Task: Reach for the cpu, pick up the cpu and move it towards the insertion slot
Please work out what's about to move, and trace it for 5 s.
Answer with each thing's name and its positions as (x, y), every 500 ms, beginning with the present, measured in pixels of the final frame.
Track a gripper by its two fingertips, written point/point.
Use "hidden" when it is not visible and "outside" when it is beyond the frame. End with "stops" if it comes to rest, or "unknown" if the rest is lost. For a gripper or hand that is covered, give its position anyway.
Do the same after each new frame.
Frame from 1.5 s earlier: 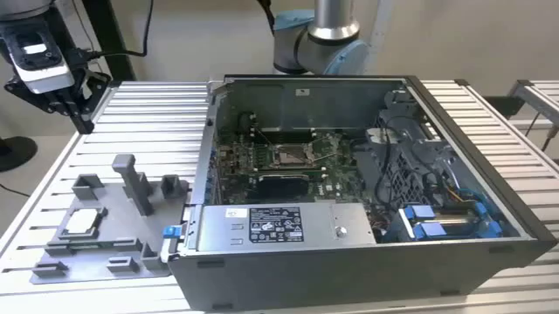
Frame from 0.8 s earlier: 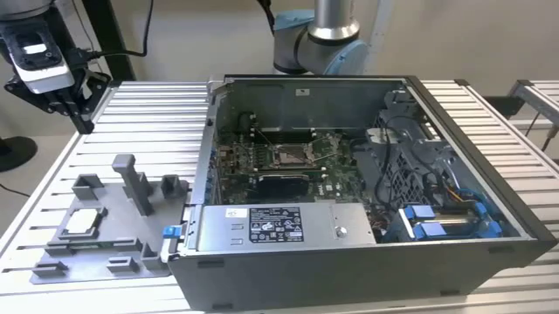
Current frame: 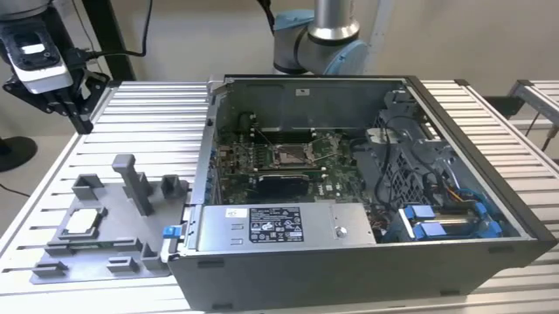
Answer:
gripper: (93, 129)/(93, 129) (84, 133)/(84, 133) (75, 141)/(75, 141) (66, 150)/(66, 150) (53, 153)/(53, 153) (50, 153)/(50, 153) (77, 146)/(12, 148) stops

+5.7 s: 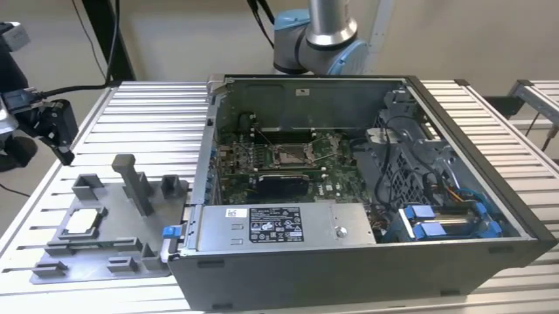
gripper: (82, 154)/(19, 157) (84, 159)/(22, 162) (86, 162)/(25, 165) (88, 165)/(27, 168) (89, 167)/(29, 170) (90, 169)/(31, 172) (92, 171)/(33, 174) (93, 173)/(34, 176) (94, 175)/(36, 178) (95, 177)/(37, 180) (96, 179)/(39, 182)

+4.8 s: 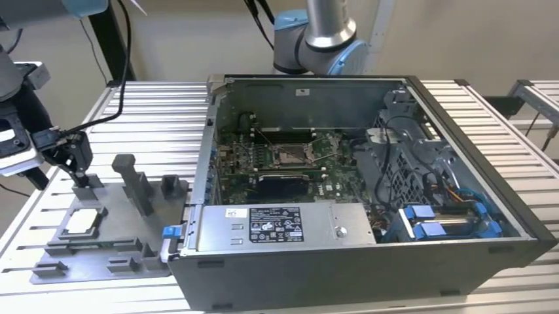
gripper: (96, 178)/(38, 181) (97, 180)/(40, 183) (97, 181)/(41, 184) (98, 183)/(42, 186) (100, 188)/(44, 191) (100, 192)/(45, 195) (101, 196)/(47, 199) (102, 200)/(49, 203) (104, 203)/(51, 206) (105, 206)/(53, 209) (107, 209)/(55, 212)

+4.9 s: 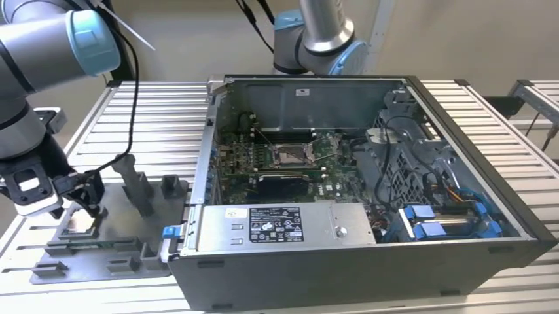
silver square CPU: (82, 222) (82, 222) (82, 222) (82, 222) (82, 222) (82, 222) (82, 222) (81, 220) (79, 218) (78, 215) (71, 208)
gripper: (107, 208)/(55, 211) (108, 211)/(57, 214) (109, 213)/(58, 216) (109, 214)/(59, 217) (110, 214)/(59, 217) (110, 215)/(60, 218) (110, 215)/(60, 218) (110, 215)/(60, 218) (88, 220)/(88, 220) (84, 215)/(84, 215) (78, 208)/(78, 208)

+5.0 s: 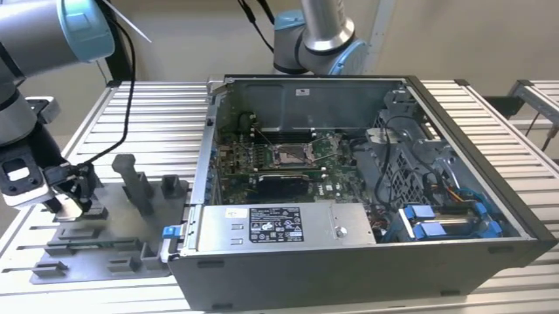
silver square CPU: (71, 208) (70, 207) (70, 207) (69, 206) (68, 205) (65, 202) (61, 197) (58, 193) (54, 189) (50, 185) (46, 180)
gripper: (78, 208)/(78, 208) (77, 206)/(77, 206) (77, 206)/(77, 206) (77, 206)/(77, 206) (76, 205)/(76, 205) (73, 202)/(73, 202) (69, 198)/(69, 198) (66, 194)/(66, 194) (63, 190)/(63, 190) (58, 183)/(58, 183) (55, 178)/(55, 178)

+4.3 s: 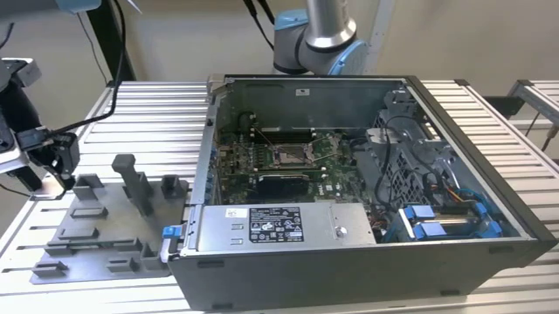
silver square CPU: (52, 187) (48, 182) (44, 177) (41, 172) (36, 166) (31, 158) (31, 153) (39, 149) (51, 147) (68, 146) (86, 144)
gripper: (60, 186)/(60, 186) (56, 179)/(56, 179) (53, 175)/(53, 175) (51, 171)/(51, 171) (47, 164)/(47, 164) (42, 156)/(42, 156) (41, 149)/(41, 149) (49, 147)/(49, 147) (62, 145)/(62, 145) (79, 144)/(79, 144) (97, 142)/(97, 142)

